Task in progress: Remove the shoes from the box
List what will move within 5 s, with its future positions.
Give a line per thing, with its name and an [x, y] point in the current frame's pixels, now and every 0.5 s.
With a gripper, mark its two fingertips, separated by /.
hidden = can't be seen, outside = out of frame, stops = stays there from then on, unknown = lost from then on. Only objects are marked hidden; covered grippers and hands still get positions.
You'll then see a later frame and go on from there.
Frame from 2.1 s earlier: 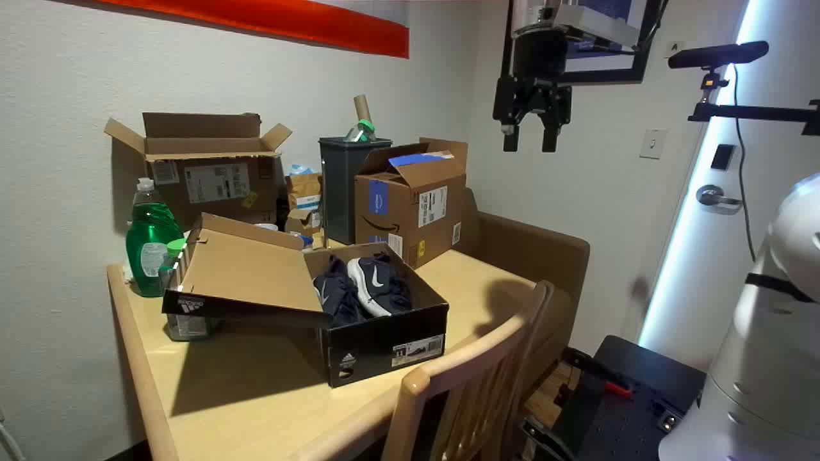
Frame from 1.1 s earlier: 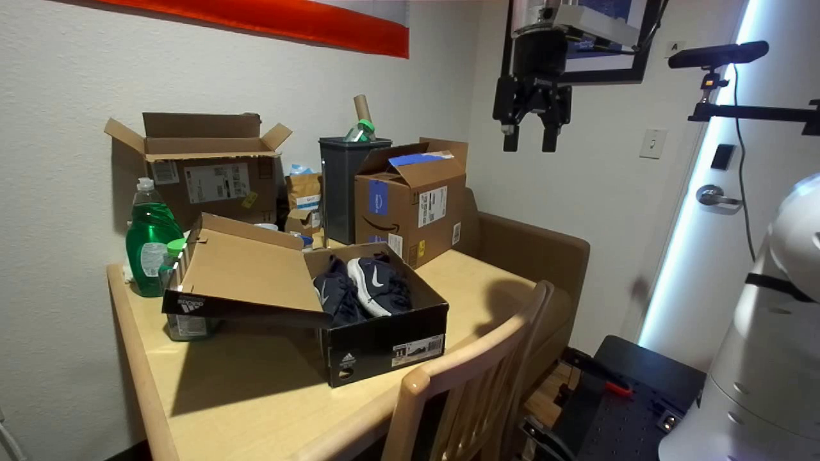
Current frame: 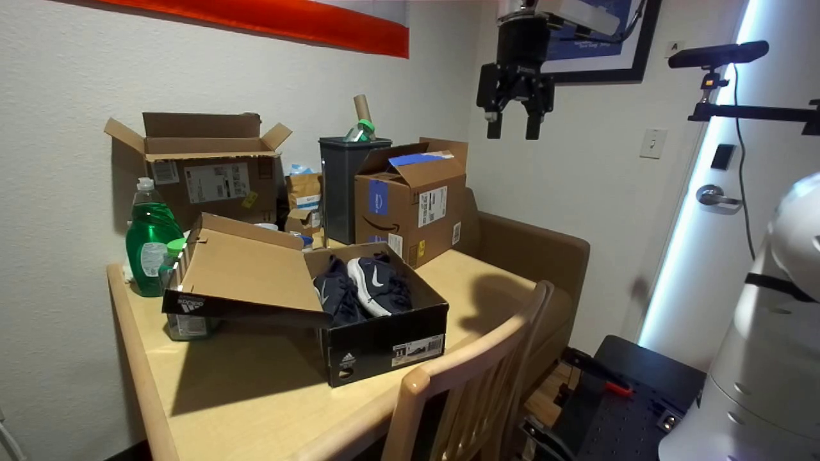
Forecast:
gripper: [529, 140]/[494, 139] [502, 132]/[468, 131] [483, 134]/[449, 133] [469, 140]/[435, 140] [455, 145]/[421, 146] [443, 153]/[409, 156] [435, 162]/[402, 166] [427, 168]/[392, 174] [426, 168]/[391, 174] [426, 168]/[391, 174] [421, 176]/[387, 182]

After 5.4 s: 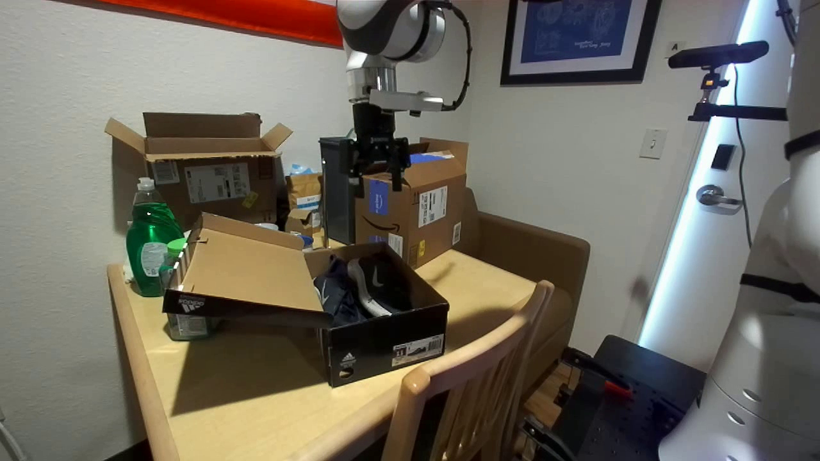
gripper: [395, 191]/[361, 197] [373, 226]/[341, 234] [371, 245]/[340, 254] [375, 257]/[344, 268] [373, 264]/[342, 275] [367, 277]/[335, 291] [360, 284]/[337, 295] [357, 292]/[331, 306] [354, 303]/[327, 317] [342, 309]/[334, 314] [332, 303]/[330, 304]

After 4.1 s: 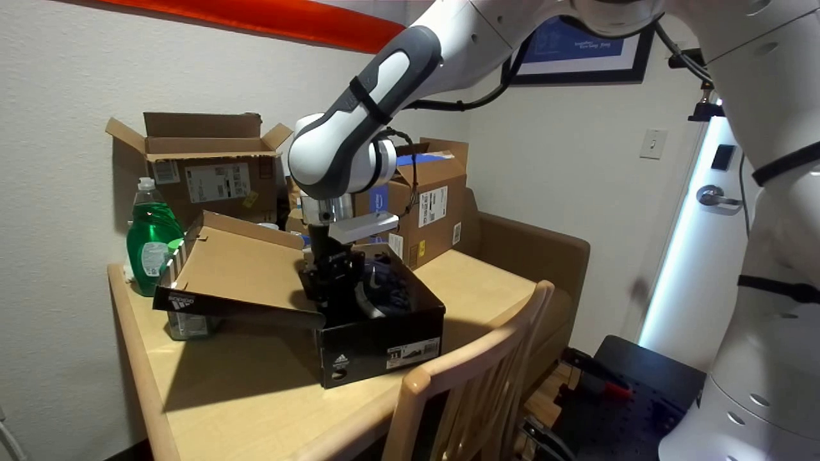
gripper: [351, 305]/[329, 317] [339, 310]/[336, 312] [330, 298]/[328, 299] [333, 279]/[331, 280] [345, 269]/[327, 278] [356, 262]/[323, 274] [363, 268]/[330, 280] [354, 269]/[320, 281] [330, 278]/[293, 284] [310, 278]/[270, 282] [345, 264]/[311, 272]

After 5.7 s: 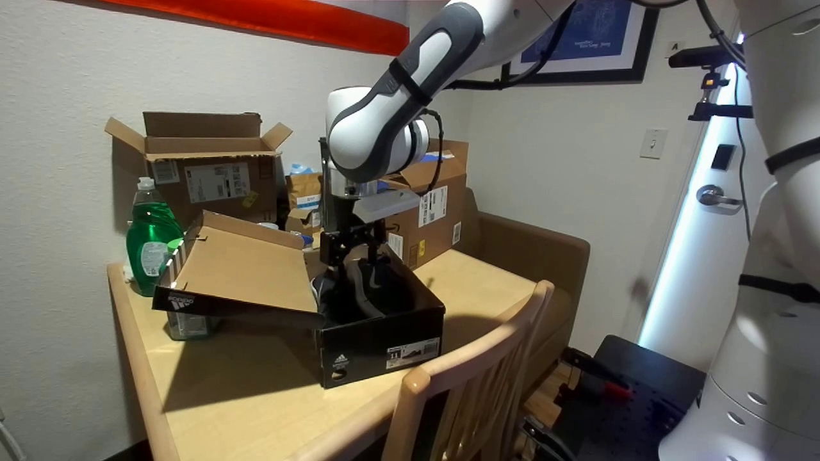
gripper: [371, 265]/[340, 280] [372, 273]/[341, 290] [373, 274]/[341, 291] [353, 287]/[312, 296] [341, 287]/[296, 287] [341, 290]/[297, 290] [331, 292]/[287, 282] [306, 285]/[267, 257] [358, 290]/[318, 266] [385, 284]/[341, 267] [381, 273]/[334, 258]

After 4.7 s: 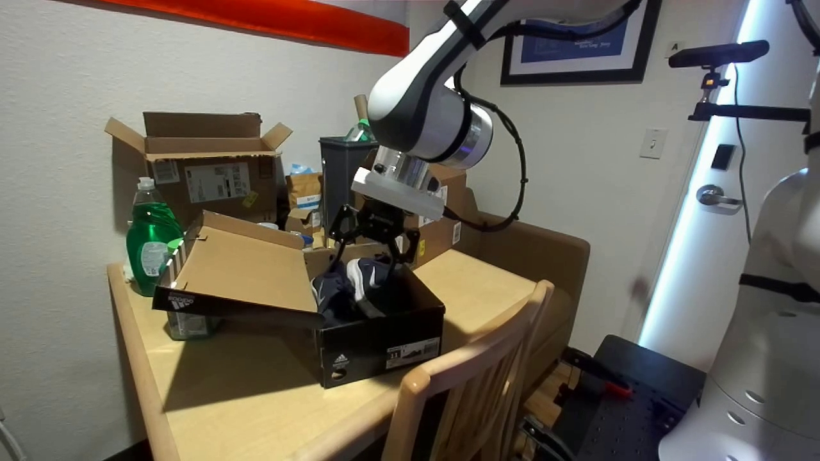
gripper: [386, 278]/[341, 263] [375, 269]/[329, 254] [372, 272]/[326, 258] [370, 275]/[325, 261] [378, 276]/[333, 265] [386, 272]/[341, 265] [378, 271]/[332, 265] [371, 278]/[326, 274] [368, 282]/[323, 279] [370, 287]/[325, 283] [371, 291]/[326, 288]

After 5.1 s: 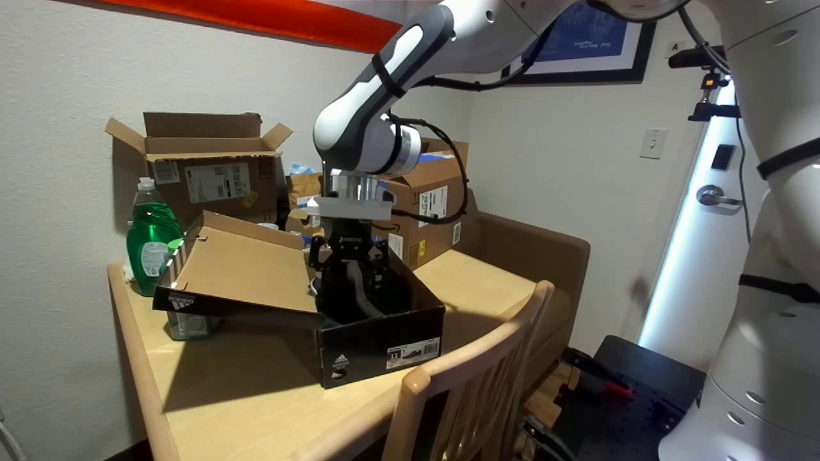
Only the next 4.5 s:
gripper: [371, 293]/[326, 290] [368, 298]/[324, 295] [362, 298]/[317, 296] [360, 298]/[317, 297] [356, 301]/[318, 300] [346, 303]/[322, 303] [335, 305]/[322, 305] [324, 303]/[322, 303] [320, 299]/[319, 299] [310, 289]/[308, 289]

